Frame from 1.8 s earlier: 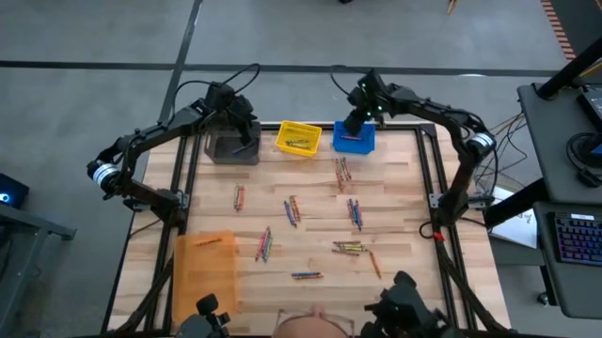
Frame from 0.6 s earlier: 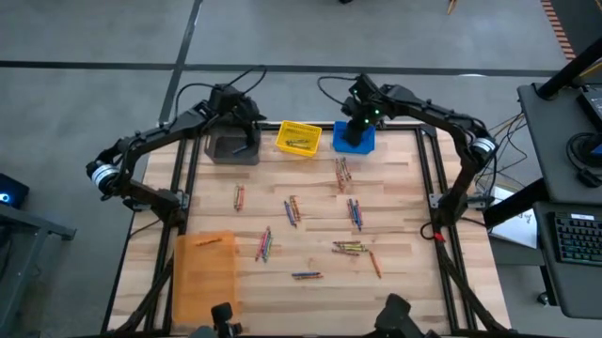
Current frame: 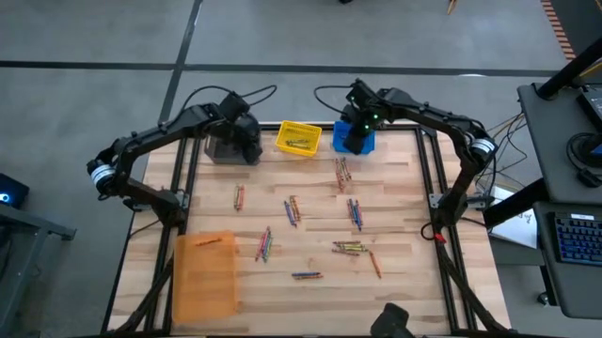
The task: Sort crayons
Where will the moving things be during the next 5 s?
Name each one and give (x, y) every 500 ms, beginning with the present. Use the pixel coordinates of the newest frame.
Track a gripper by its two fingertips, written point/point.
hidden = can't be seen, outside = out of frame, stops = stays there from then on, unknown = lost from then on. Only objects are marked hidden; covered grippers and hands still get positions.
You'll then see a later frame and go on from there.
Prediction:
robot's left gripper: (258, 152)/(260, 155) (245, 176)/(249, 178) (239, 183)/(244, 185) (241, 187)/(245, 189) stops

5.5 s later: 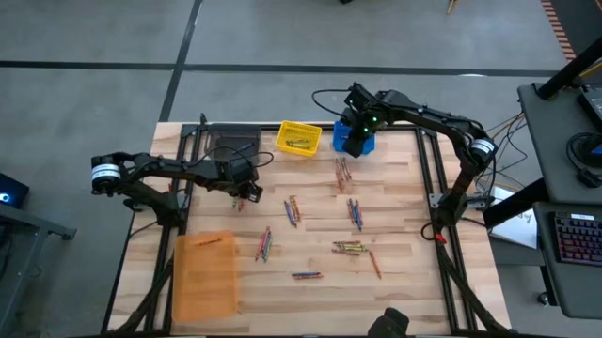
robot's left gripper: (244, 190)/(248, 191) (244, 190)/(248, 192) (244, 190)/(248, 192) (246, 191)/(246, 191) (248, 191)/(248, 191) (248, 185)/(248, 185) (241, 207)/(241, 207) (216, 248)/(216, 248) (218, 253)/(218, 253) stops

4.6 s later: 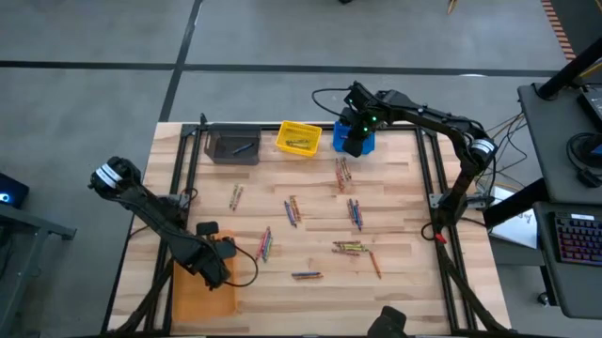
robot's left gripper: (220, 252)/(220, 254) (216, 251)/(217, 256) (237, 209)/(238, 212) (250, 166)/(251, 168) (265, 151)/(265, 153) (270, 153)/(271, 155) (270, 152)/(271, 154) (268, 147)/(269, 149) stops
robot's right gripper: (348, 141)/(348, 141) (348, 141)/(348, 141) (338, 152)/(338, 152) (331, 170)/(331, 170) (341, 195)/(341, 195) (361, 206)/(361, 205) (359, 203)/(359, 203) (356, 197)/(358, 196) (356, 201)/(362, 197) stops

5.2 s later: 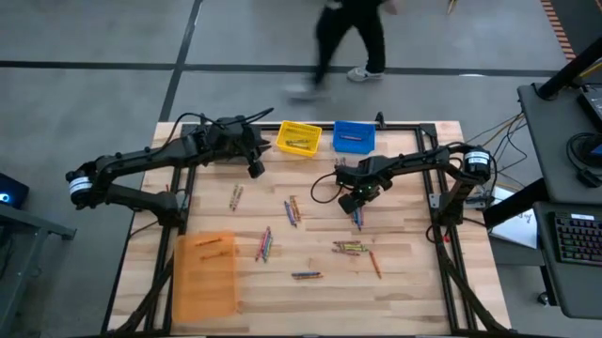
magenta crayon: (361, 213) (367, 213) (359, 200) (354, 192) hidden hidden hidden (356, 142) stops
robot's left gripper: (270, 144)/(270, 146) (270, 144)/(270, 146) (270, 144)/(271, 146) (268, 141)/(269, 143) (264, 134)/(265, 136) (261, 129)/(262, 131) (257, 124)/(258, 126) (254, 118)/(255, 120) (254, 118)/(255, 120) (251, 132)/(252, 133) (257, 158)/(258, 160)
robot's right gripper: (360, 201)/(363, 199) (361, 200)/(361, 200) (353, 190)/(353, 190) (337, 165)/(337, 165) (337, 139)/(337, 139) (351, 122)/(351, 122) (354, 128)/(354, 128) (351, 127)/(351, 127) (346, 127)/(349, 124) (346, 130)/(349, 126) (335, 144)/(338, 139)

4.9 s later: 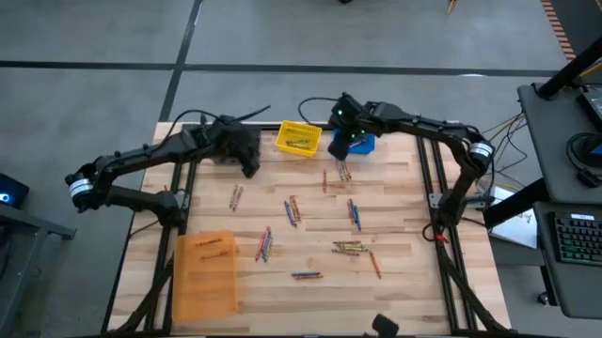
robot's left gripper: (258, 153)/(259, 155) (249, 174)/(250, 175) (263, 188)/(263, 190) (266, 206)/(267, 208) (261, 221)/(265, 226) (260, 223)/(264, 229) (259, 226)/(263, 232) (259, 229)/(264, 235) stops
robot's right gripper: (337, 140)/(339, 136) (335, 149)/(338, 145) (337, 153)/(339, 149) (338, 157)/(339, 153) (334, 174)/(336, 171) (332, 180)/(334, 177) stops

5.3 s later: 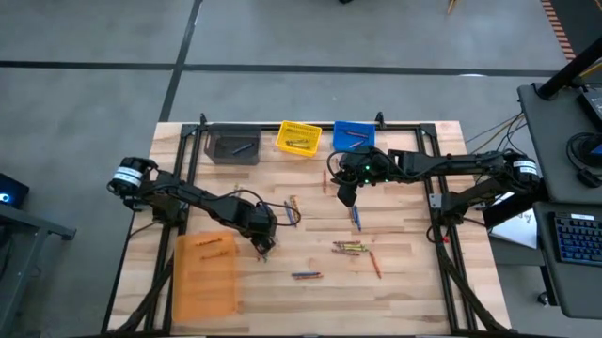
blue crayon: (268, 246) (276, 250) (280, 252) stops
green crayon: (271, 251) (283, 257) (291, 262) (295, 263) stops
red crayon: (260, 248) (260, 248) (260, 248) (260, 248) (260, 248) (260, 248) (260, 248) (256, 246) (242, 240) (237, 241) (236, 241)
pink crayon: hidden hidden hidden hidden hidden (263, 241) (263, 241) (262, 240) (253, 235) (243, 230) (242, 230)
robot's left gripper: (259, 232)/(262, 236) (262, 230)/(265, 234) (266, 227)/(268, 231) (269, 224)/(271, 229) (272, 224)/(274, 229) (268, 224)/(272, 230) (268, 226)/(272, 231) (268, 227)/(271, 231) (271, 228)/(272, 228) (279, 210)/(279, 210) (297, 190)/(297, 190)
robot's right gripper: (331, 180)/(333, 177) (331, 180)/(332, 177) (330, 188)/(331, 185) (328, 212)/(328, 210) (323, 216)/(323, 214) (323, 215)/(323, 214) (323, 215)/(323, 214) (323, 215)/(323, 213) (323, 214)/(323, 212) (322, 213)/(322, 212) (309, 201)/(309, 199)

